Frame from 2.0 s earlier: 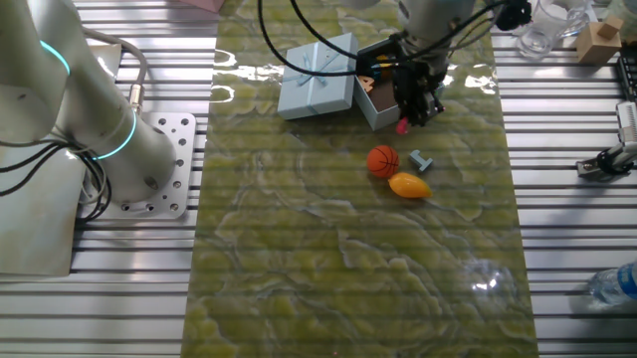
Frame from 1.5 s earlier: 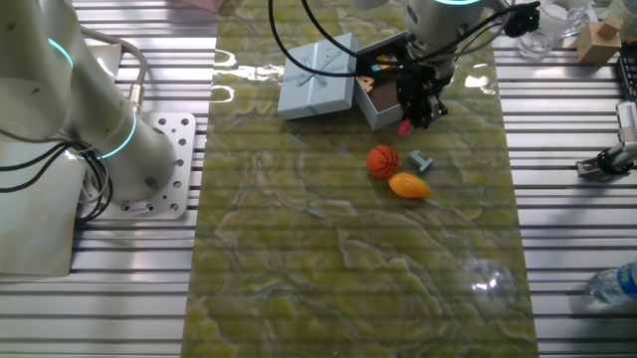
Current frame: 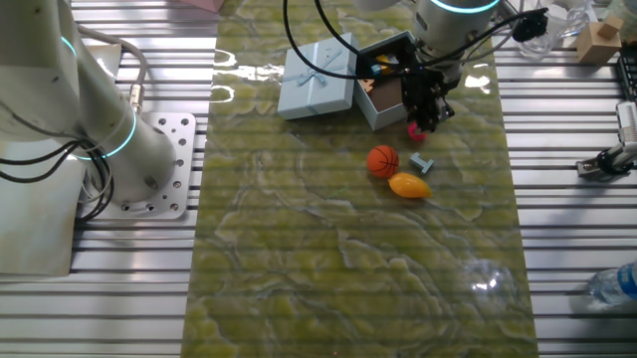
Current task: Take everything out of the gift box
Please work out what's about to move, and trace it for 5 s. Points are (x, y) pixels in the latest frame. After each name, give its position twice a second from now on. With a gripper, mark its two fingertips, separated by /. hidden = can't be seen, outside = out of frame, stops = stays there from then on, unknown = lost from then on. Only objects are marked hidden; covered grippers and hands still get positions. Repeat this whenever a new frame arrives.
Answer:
gripper: (410, 122)/(416, 130) (405, 118)/(414, 130) (405, 118)/(414, 130) (405, 118)/(414, 130) (405, 118)/(414, 130) (393, 99)/(402, 114) (378, 82)/(381, 91) (382, 79)/(385, 87) (383, 76)/(386, 85) (383, 77)/(386, 85) (387, 78)/(387, 79)

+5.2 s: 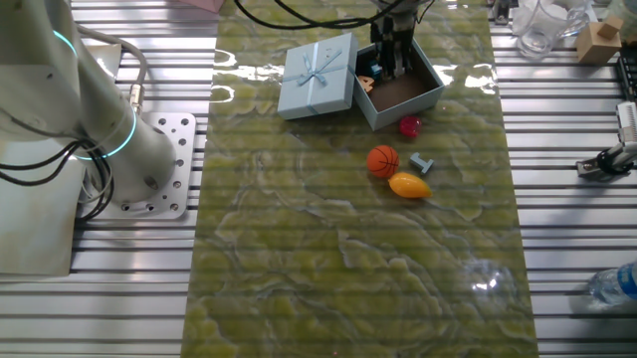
gripper: (388, 79)/(388, 79) (387, 74)/(387, 74) (386, 70)/(387, 75) (385, 69)/(387, 77) (385, 69)/(389, 77) (385, 69)/(390, 76) (381, 60)/(394, 79) (381, 62)/(396, 79) (393, 60)/(404, 74) (392, 65)/(403, 78) (397, 67)/(408, 81)

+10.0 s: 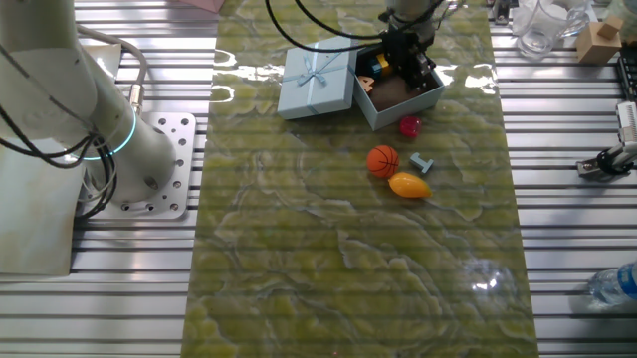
gripper: (397, 76)/(408, 90) (396, 69)/(407, 84) (393, 67)/(403, 82) (387, 62)/(401, 82) (388, 61)/(402, 83) (390, 65)/(400, 80) (390, 65)/(400, 80) (391, 65)/(401, 80) (396, 69)/(406, 83) (400, 83)/(411, 97) (398, 82)/(410, 96)

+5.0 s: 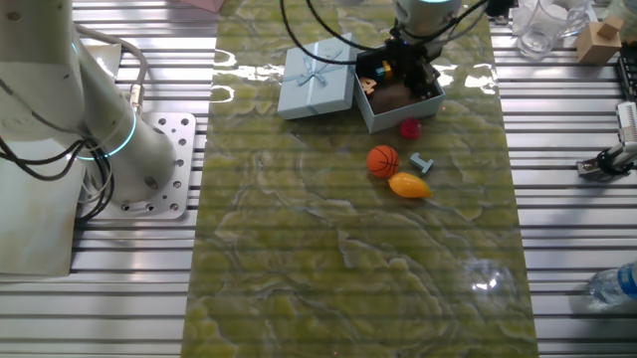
gripper: (398, 82)/(410, 96) (393, 69)/(410, 91) (396, 71)/(406, 86) (394, 70)/(404, 84) (392, 70)/(402, 85) (393, 70)/(402, 84) (394, 73)/(404, 87) (396, 75)/(406, 90) (397, 84)/(407, 98) (399, 94)/(410, 107) (400, 87)/(411, 100)

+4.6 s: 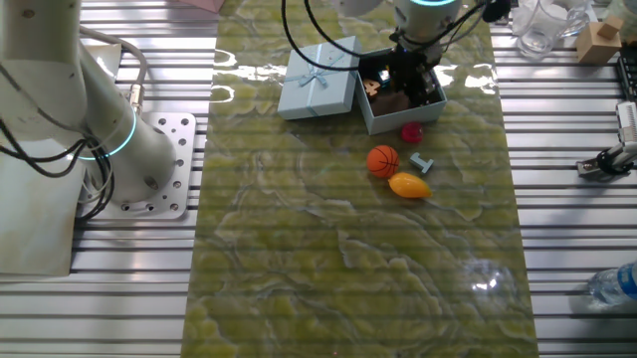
gripper: (401, 93)/(412, 106) (399, 86)/(411, 100) (391, 76)/(402, 90) (387, 70)/(401, 89) stops

